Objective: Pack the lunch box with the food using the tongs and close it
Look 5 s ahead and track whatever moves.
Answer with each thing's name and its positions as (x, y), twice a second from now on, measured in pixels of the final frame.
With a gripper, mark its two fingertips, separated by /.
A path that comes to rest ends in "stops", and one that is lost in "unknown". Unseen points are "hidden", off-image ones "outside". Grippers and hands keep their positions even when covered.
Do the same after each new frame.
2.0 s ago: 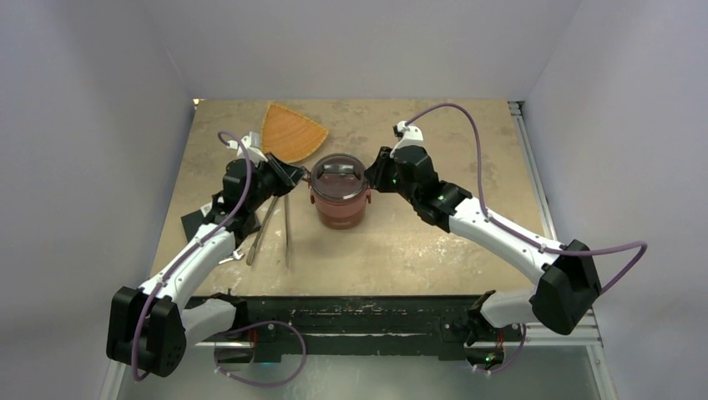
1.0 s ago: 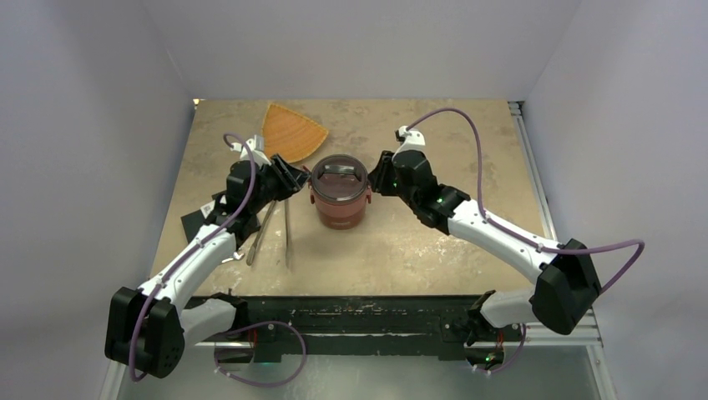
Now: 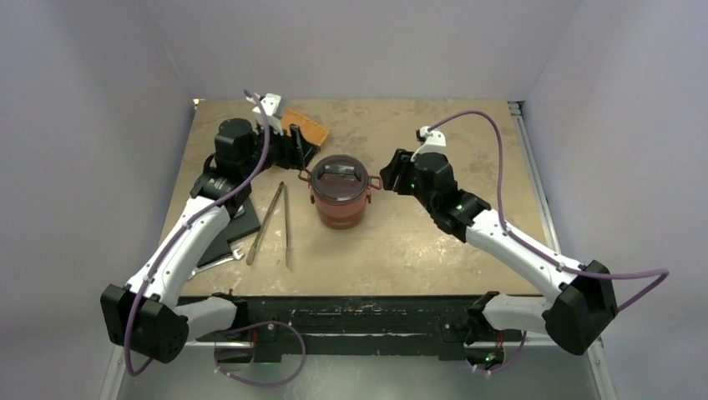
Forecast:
robot's left gripper: (301, 141)/(319, 147) (336, 144)/(348, 164) (349, 157)/(358, 178) (350, 159)/(356, 174) (350, 159)/(356, 175) (349, 163)/(354, 176) (350, 164)/(354, 175) stops
robot's right gripper: (382, 170)/(399, 172) (388, 178)/(405, 177) (386, 184)/(402, 181) (385, 185)/(401, 181) (384, 186)/(399, 184) (387, 174)/(402, 172) (382, 173)/(393, 169) (373, 178)/(383, 174) (370, 177)/(379, 173) (369, 181)/(378, 177) (366, 180)/(375, 177)

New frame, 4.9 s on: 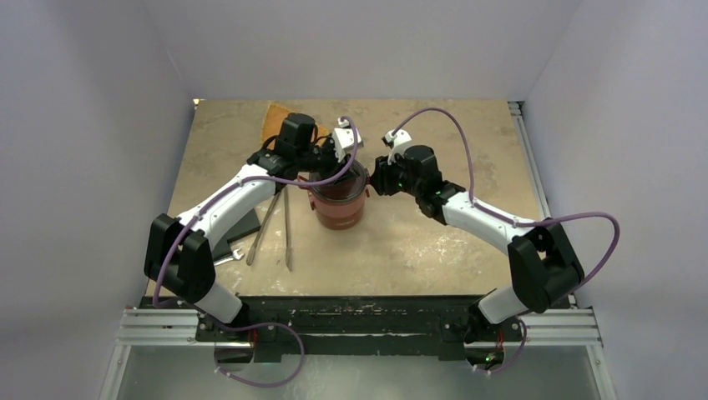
robot's left gripper: (354, 167)/(357, 175) (352, 163)/(357, 176) (340, 143)/(355, 167) (287, 144)/(313, 150) (270, 167)/(295, 162) (270, 171)/(294, 165) (271, 177)/(294, 170) (281, 183)/(297, 177) (292, 193)/(301, 189) (301, 197)/(310, 194) (304, 185)/(311, 184)
robot's right gripper: (367, 181)/(375, 177) (368, 180)/(376, 177) (385, 175)/(399, 172) (373, 150)/(397, 144) (323, 165)/(354, 156) (317, 165)/(349, 157) (318, 169)/(350, 161) stops

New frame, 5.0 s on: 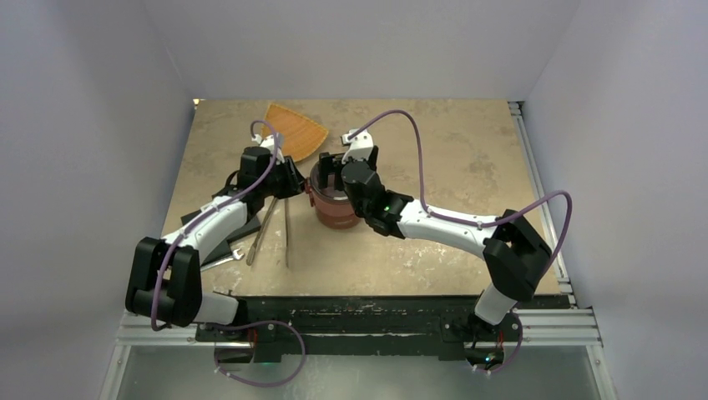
dark red round lunch box: (338, 194) (340, 194) (343, 193) (348, 189) (352, 188) (356, 186) (358, 186) (358, 186) (351, 195) (352, 204) (354, 206)
translucent round lid with latches: (338, 179) (340, 178) (343, 176) (348, 173) (352, 171) (356, 170) (359, 169) (359, 169) (352, 180) (352, 189) (354, 190)
robot's left gripper: (304, 185)/(311, 184) (308, 187)/(313, 187) (314, 185)/(317, 185) (321, 181)/(324, 181) (328, 177)/(330, 177) (332, 176)/(334, 176) (334, 172)/(336, 172) (327, 173)/(333, 173) (296, 169)/(320, 169) (266, 174)/(299, 174) (240, 174)/(275, 170)
robot's right gripper: (320, 168)/(352, 163) (321, 169)/(352, 164) (323, 168)/(355, 164) (327, 165)/(359, 161) (333, 162)/(364, 159) (337, 160)/(368, 158) (338, 160)/(370, 158) (340, 159)/(372, 158) (333, 168)/(366, 166) (340, 175)/(375, 168) (407, 151)/(439, 153)

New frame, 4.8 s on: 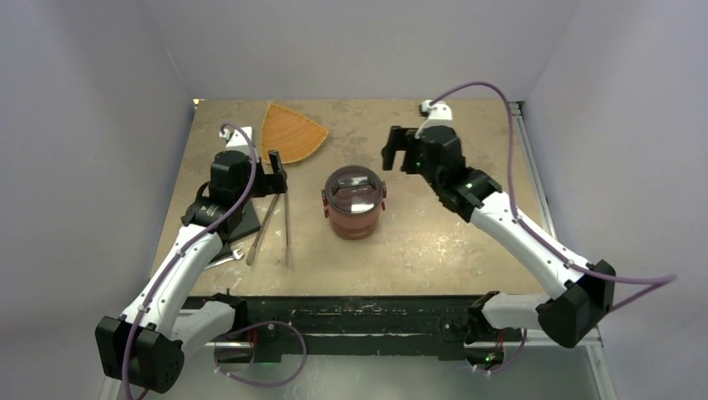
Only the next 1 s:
robot's left gripper: (251, 176)/(285, 174) (213, 171)/(251, 164) (199, 177)/(238, 170)
robot's right gripper: (383, 151)/(416, 150) (446, 150)/(477, 153) (455, 159)/(488, 158)

